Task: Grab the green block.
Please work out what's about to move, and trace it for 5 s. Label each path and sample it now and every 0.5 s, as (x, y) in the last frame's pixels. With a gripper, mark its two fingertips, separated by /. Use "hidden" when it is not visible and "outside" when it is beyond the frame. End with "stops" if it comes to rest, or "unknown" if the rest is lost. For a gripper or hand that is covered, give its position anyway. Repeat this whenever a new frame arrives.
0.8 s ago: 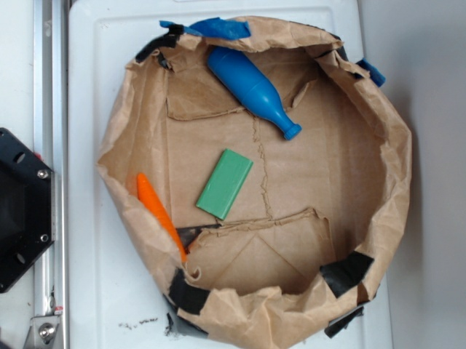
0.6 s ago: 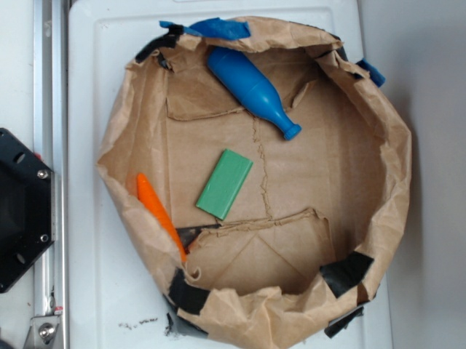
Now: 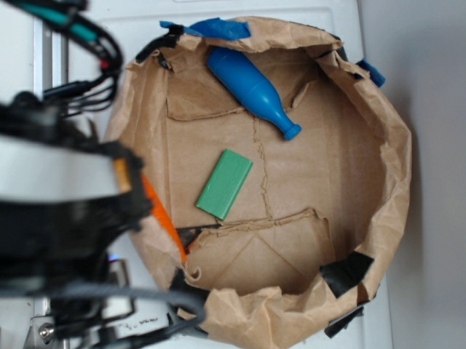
robot's right gripper: (90, 155)/(111, 258) (175, 123)/(219, 199) (195, 111)/(242, 169) (187, 126)/(234, 174) (191, 139)/(248, 172) (197, 138)/(255, 170) (197, 139)/(255, 170) (197, 139)/(256, 171) (212, 145)/(267, 175) (214, 155)/(265, 188) (213, 160)/(255, 191)

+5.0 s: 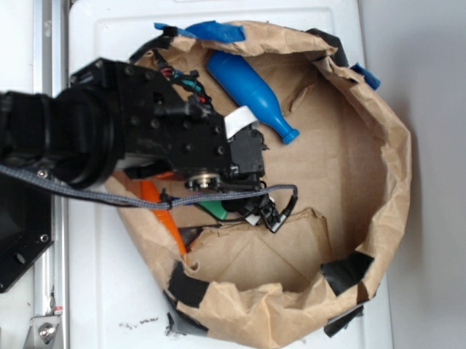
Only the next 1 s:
robot's right gripper: (213, 160)/(255, 191) (215, 159)/(251, 187) (227, 137)/(260, 180)

